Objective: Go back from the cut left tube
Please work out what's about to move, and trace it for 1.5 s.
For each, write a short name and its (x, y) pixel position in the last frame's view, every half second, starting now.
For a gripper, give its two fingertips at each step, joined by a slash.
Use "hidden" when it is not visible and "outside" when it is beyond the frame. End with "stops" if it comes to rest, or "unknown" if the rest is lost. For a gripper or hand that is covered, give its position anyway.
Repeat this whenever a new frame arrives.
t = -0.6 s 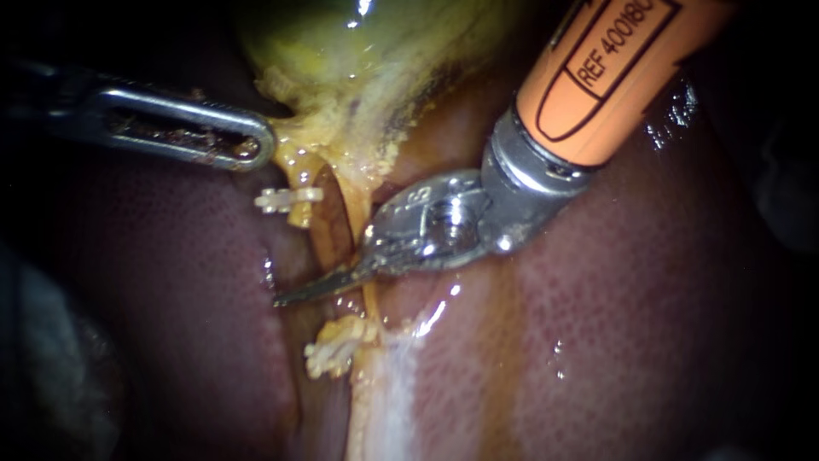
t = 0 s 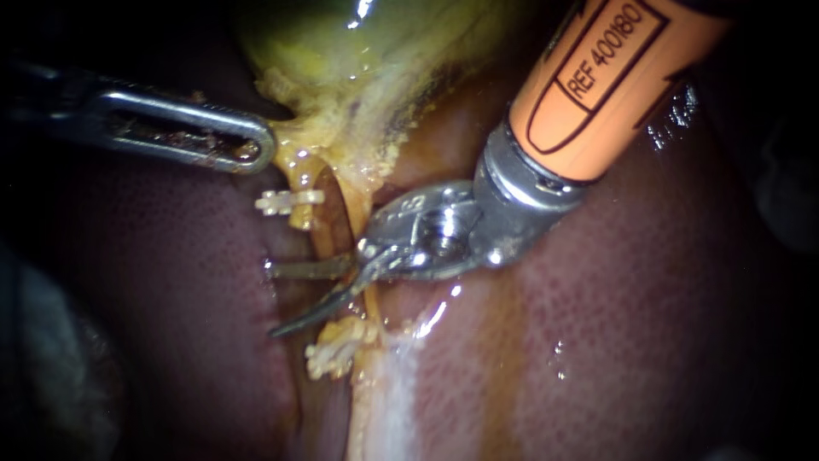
right gripper: (266, 269)/(269, 334) (329, 280)/(322, 357) (474, 221)/(474, 302) (514, 206)/(513, 288)

